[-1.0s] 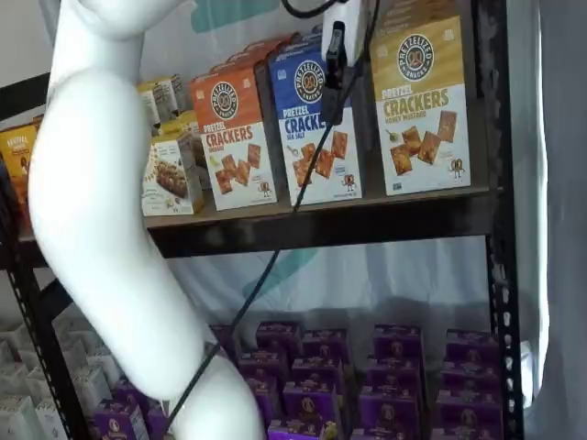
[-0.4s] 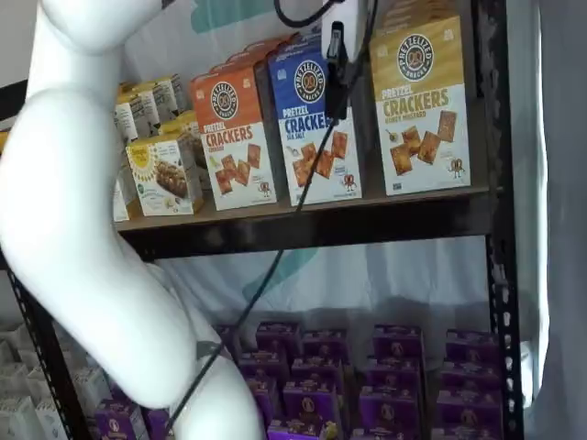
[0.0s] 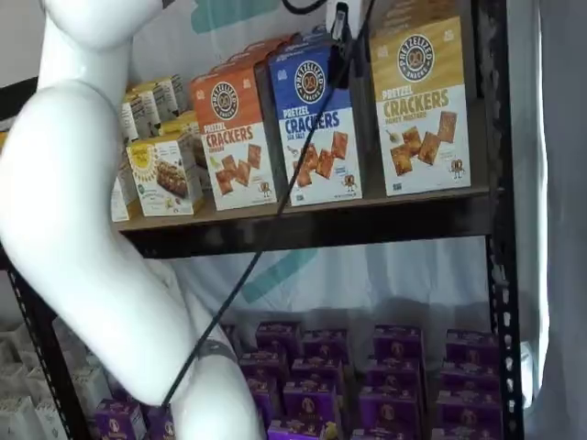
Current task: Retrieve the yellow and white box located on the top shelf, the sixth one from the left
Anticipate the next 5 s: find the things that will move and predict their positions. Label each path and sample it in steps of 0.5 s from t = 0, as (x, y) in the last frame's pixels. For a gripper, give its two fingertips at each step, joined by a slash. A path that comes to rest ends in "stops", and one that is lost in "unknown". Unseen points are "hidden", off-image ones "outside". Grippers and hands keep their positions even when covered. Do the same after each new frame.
gripper: (338, 83)/(351, 39) (361, 54)/(371, 3) (381, 54)/(386, 7) (390, 60)/(394, 22) (395, 57)/(398, 25) (396, 61)/(398, 33) (394, 70)/(396, 42) (395, 69)/(397, 47) (396, 67)/(398, 45) (393, 62)/(396, 41) (384, 63)/(387, 42)

